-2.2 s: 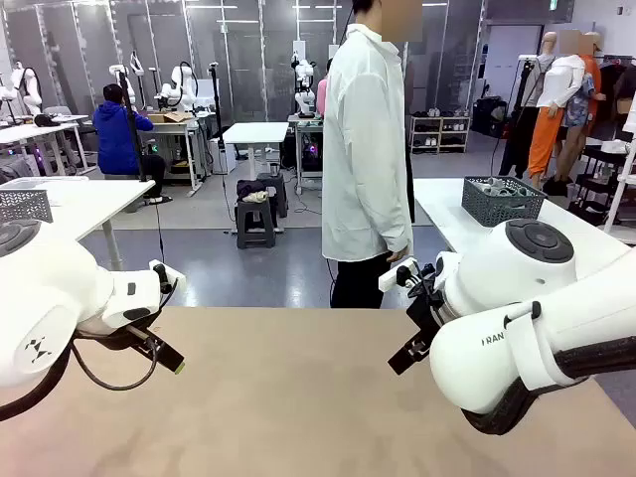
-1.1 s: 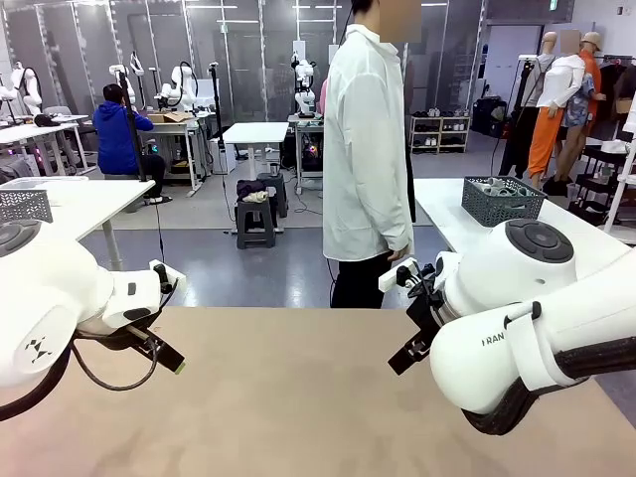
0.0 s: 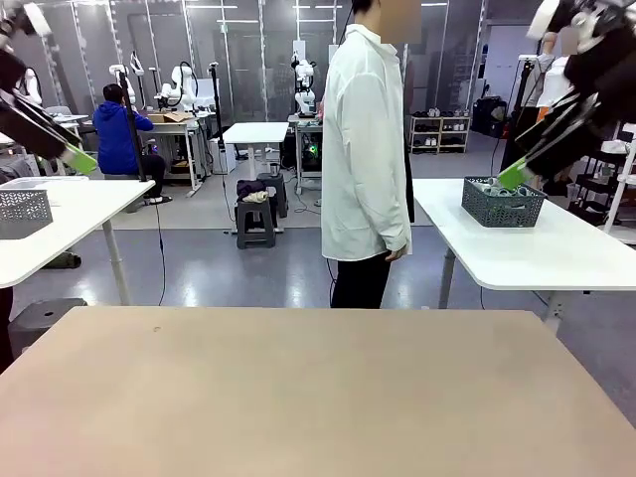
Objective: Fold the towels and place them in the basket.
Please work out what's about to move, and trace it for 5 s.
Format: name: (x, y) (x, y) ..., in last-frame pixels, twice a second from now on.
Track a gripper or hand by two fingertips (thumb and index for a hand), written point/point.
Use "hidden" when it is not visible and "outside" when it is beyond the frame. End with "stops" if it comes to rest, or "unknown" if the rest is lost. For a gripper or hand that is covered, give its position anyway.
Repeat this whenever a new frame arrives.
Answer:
dark gray perforated basket: (503, 202) (503, 202) (503, 202) (503, 202) (503, 202) (503, 202) (503, 202) (497, 200) (482, 191) (487, 158) (498, 136)
blue-gray towel: (501, 196) (501, 196) (501, 196) (501, 196) (501, 196) (501, 196) (501, 196) hidden hidden (492, 145) (483, 158)
hand on the left: (400, 255)/(387, 260) (400, 254)/(387, 259) (400, 248)/(385, 253) (401, 246)/(386, 251) (407, 247)/(392, 252) (440, 237)/(428, 243) (491, 210)/(484, 220) (518, 193)/(513, 205) (499, 183)/(494, 195) (498, 151)/(495, 164) (505, 130)/(506, 143)
robot's left gripper: (97, 173)/(85, 153) (63, 159)/(57, 137) (64, 158)/(57, 137) outside outside outside outside outside outside outside outside
robot's right gripper: (517, 151)/(501, 182) (525, 142)/(517, 172) (527, 140)/(519, 170) (600, 70)/(604, 94) outside outside outside outside outside outside outside

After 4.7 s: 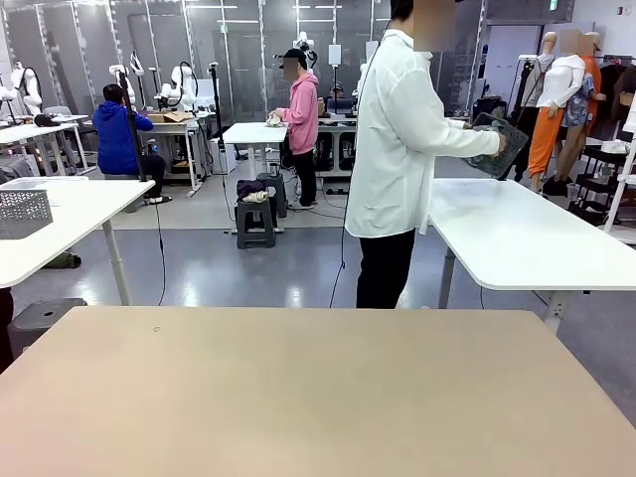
green towel with loop: hidden hidden hidden (468, 186) (468, 186) (468, 186) (468, 186) (468, 186) (466, 183) (462, 175) (384, 187)
dark gray perforated basket: (494, 145) (501, 129) (509, 137) (522, 155) (554, 197) (585, 240) stops
blue-gray towel: (492, 145) (477, 167) (474, 177) (473, 184) stops
hand on the left: (501, 137)/(499, 151) (508, 126)/(511, 138) (518, 128)/(523, 141) (516, 146)/(520, 158) (461, 208)/(457, 220) (405, 270)/(394, 281) (426, 244)/(416, 255) (447, 217)/(439, 229) (457, 190)/(453, 202) (451, 163)/(452, 173) (393, 154)/(396, 163)
hand on the right: (470, 124)/(474, 128) (471, 116)/(475, 120) (480, 119)/(485, 123) (496, 131)/(503, 135) (529, 169)/(538, 172) (561, 207)/(572, 209) (524, 193)/(532, 196) (487, 180)/(491, 184) (462, 164)/(466, 168) (456, 144)/(463, 148) (402, 146)/(408, 152)

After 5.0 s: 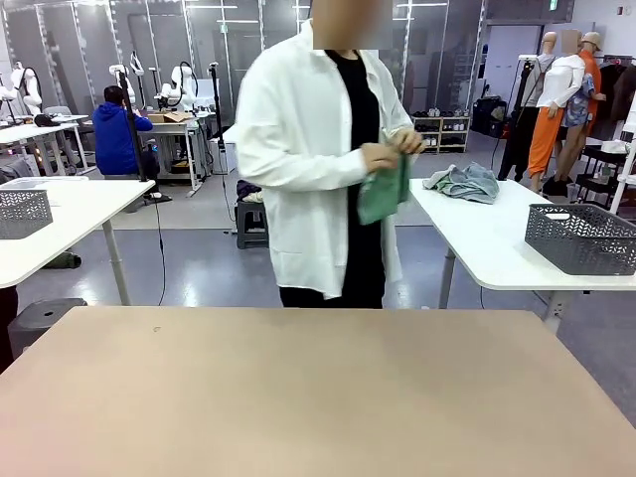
green towel with loop: (384, 187) (307, 189) (300, 250) (269, 356) (274, 392) (281, 397) stops
hand on the left: (393, 154)/(396, 163) (300, 155)/(311, 157) (247, 209)/(248, 221) (205, 255)/(197, 275) (215, 306)/(213, 324) (254, 309)/(258, 322) (304, 280)/(311, 288) (356, 258)/(359, 268) (406, 233)/(401, 245) outside outside
hand on the right: (402, 146)/(408, 152) (320, 147)/(325, 156) (350, 220)/(347, 233) (374, 260)/(366, 280) (363, 309)/(356, 327) (365, 303)/(365, 317) (382, 260)/(390, 269) (394, 226)/(402, 232) (421, 191)/(428, 195) outside outside
robot's left gripper: outside outside outside outside outside outside outside outside (61, 199)/(92, 172) (77, 321)/(117, 275) (84, 329)/(123, 282)
robot's right gripper: outside outside outside outside outside outside outside outside (516, 157)/(541, 184) (438, 255)/(448, 308) (434, 267)/(446, 320)

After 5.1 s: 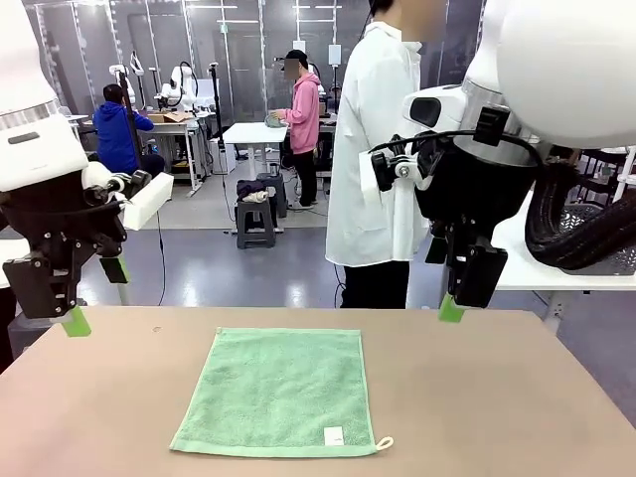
blue-gray towel: hidden hidden hidden (501, 169) (484, 209) (468, 219) (470, 221) (471, 224) (471, 224) (471, 224) (471, 217)
hand on the left: outside outside outside (536, 143)/(538, 153) (496, 203)/(491, 215) (468, 212)/(463, 223) (505, 216)/(501, 228) (505, 225)/(502, 234) (504, 226)/(499, 235) (500, 226)/(493, 236) (492, 223)/(484, 234)
hand on the right: outside outside outside (502, 111)/(505, 119) outside outside (472, 181)/(479, 187) outside outside outside outside
robot's left gripper: (83, 329)/(122, 282) (115, 354)/(148, 304) (159, 442)/(179, 389) (183, 468)/(199, 415) (178, 469)/(196, 417) (177, 469)/(195, 417) (178, 471)/(195, 420) (178, 475)/(194, 426) (182, 473)/(198, 424) (183, 469)/(198, 421) (185, 463)/(197, 426)
robot's right gripper: (434, 265)/(447, 319) (414, 297)/(423, 352) (382, 391)/(384, 450) (358, 424)/outside (357, 431)/outside (357, 431)/outside (356, 445)/outside (356, 434)/outside (355, 429)/outside (360, 432)/outside (362, 437)/outside

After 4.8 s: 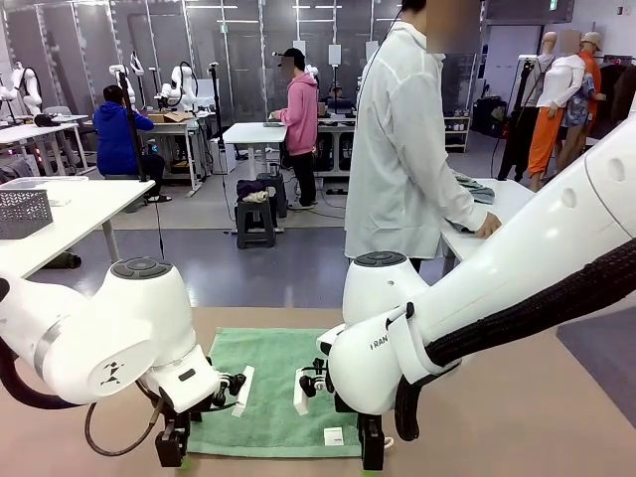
green towel with loop: (281, 395) (281, 395) (281, 395) (281, 395) (280, 395) (280, 393) (280, 386) (279, 380) (279, 370) stops
blue-gray towel: (471, 224) (470, 207) (471, 202) (472, 211) (473, 216) (470, 217) hidden hidden (510, 254) stops
hand on the left: (498, 226)/(490, 236) (482, 219)/(475, 230) (472, 216)/(465, 227) (468, 220)/(462, 230) (467, 220)/(461, 230) (480, 217)/(475, 228) outside outside (525, 257)/(518, 269) (521, 250)/(514, 265) outside
hand on the right: outside outside (469, 178)/(478, 182) (472, 200)/(485, 204) (470, 215)/(484, 221) outside outside outside outside outside outside
robot's left gripper: (184, 466)/(197, 426) (186, 457)/(196, 428) (186, 449)/(193, 430) (187, 447)/(192, 431) (189, 439)/(190, 437) (189, 439)/(190, 437) (189, 439)/(190, 437) (190, 418)/(190, 416) (192, 369)/(193, 367) (203, 351)/(203, 350) (204, 352)/(205, 351)
robot's right gripper: (363, 440)/outside (361, 441)/(364, 475) (360, 443)/(362, 469) (360, 442)/(361, 466) (360, 451)/(360, 452) (361, 447)/(361, 449) (360, 446)/(361, 449) (356, 423)/(356, 425) (350, 378)/(351, 380) (344, 363)/(344, 364) (344, 363)/(344, 365)

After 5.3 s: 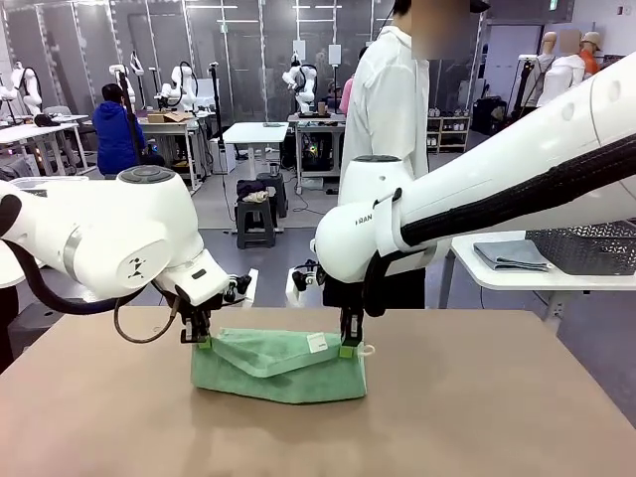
green towel with loop: (280, 365) (282, 359) (284, 355) stops
pale green towel: hidden hidden hidden hidden hidden hidden hidden hidden hidden (513, 190) (504, 215)
hand on the left: outside (433, 245)/(422, 255) (426, 253)/(411, 261) (423, 260)/(406, 267) (429, 260)/(413, 267) outside outside outside outside outside outside
robot's left gripper: (205, 347)/(206, 345) (219, 325)/(220, 324) (227, 319)/(227, 317) (224, 322)/(224, 321) (223, 324)/(223, 323) (223, 332)/(224, 324) (220, 331)/(221, 310) (190, 308)/(198, 282) (159, 295)/(171, 269) (154, 296)/(168, 271) (155, 299)/(169, 276)
robot's right gripper: (344, 356)/(344, 358) (342, 337)/(342, 338) (345, 335)/(345, 336) (353, 334)/(353, 335) (355, 336)/(355, 337) (356, 337)/(355, 343) (356, 322)/(352, 339) (373, 293)/(366, 316) (394, 304)/(378, 327) (395, 303)/(380, 325) (390, 323)/(354, 328)

